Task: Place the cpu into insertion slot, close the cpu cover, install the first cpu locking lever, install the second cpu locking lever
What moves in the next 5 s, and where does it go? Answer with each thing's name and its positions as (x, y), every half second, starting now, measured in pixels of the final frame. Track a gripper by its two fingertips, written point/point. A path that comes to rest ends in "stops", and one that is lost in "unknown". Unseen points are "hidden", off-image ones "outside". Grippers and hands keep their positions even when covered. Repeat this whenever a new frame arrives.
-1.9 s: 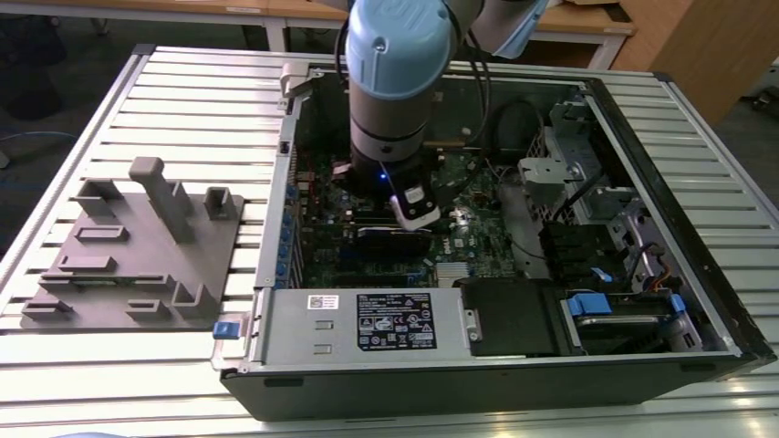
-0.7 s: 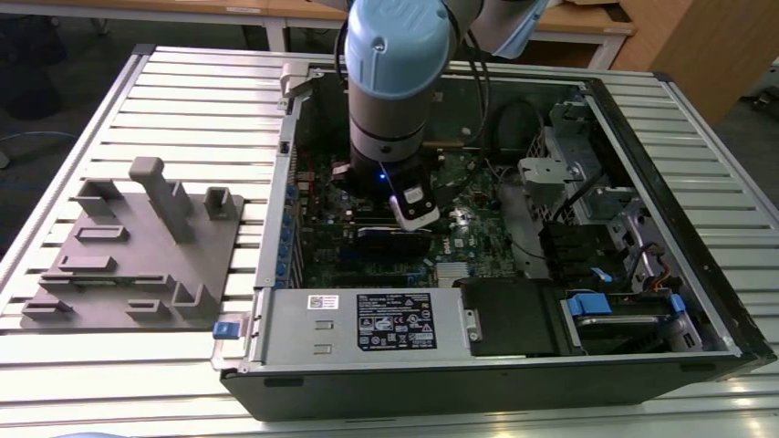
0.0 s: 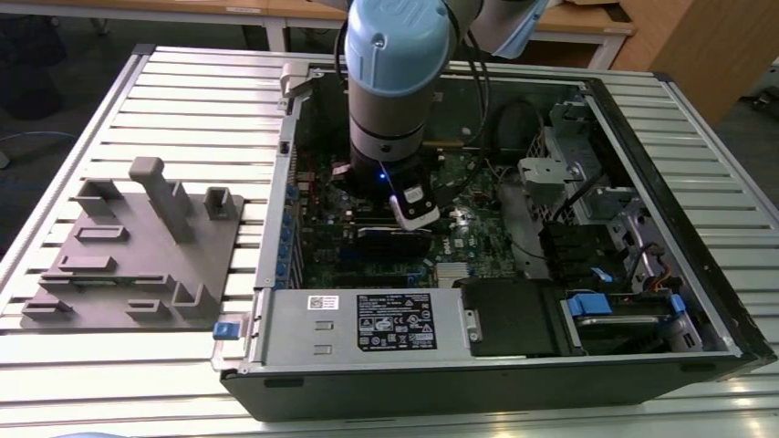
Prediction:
gripper: (378, 209)/(378, 209) (378, 208)/(378, 208) (378, 206)/(378, 206) (379, 204)/(379, 204) (379, 203)/(379, 203) (379, 201)/(378, 201) (378, 201)/(378, 201) (378, 198)/(378, 198) (378, 196)/(378, 196) (378, 192)/(378, 192) (378, 189)/(378, 189)

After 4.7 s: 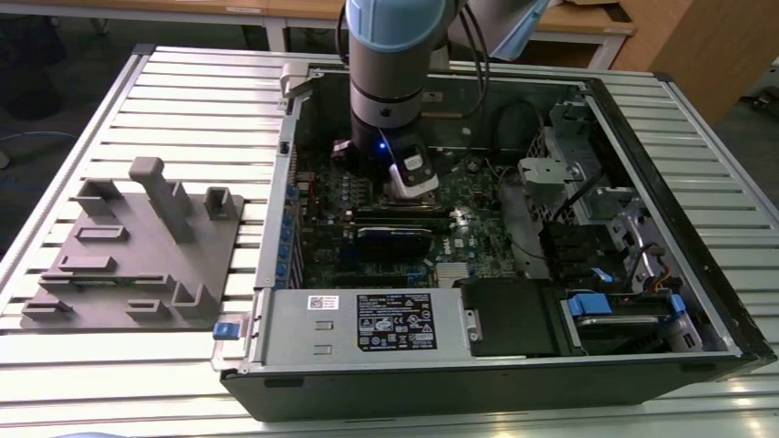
gripper: (378, 190)/(378, 190) (378, 189)/(378, 189) (380, 189)/(380, 189) (388, 189)/(388, 189) (393, 191)/(393, 191) (394, 190)/(394, 190) (394, 189)/(394, 189) (394, 189)/(394, 189) (394, 188)/(394, 188) (397, 188)/(397, 188) (402, 189)/(402, 189)

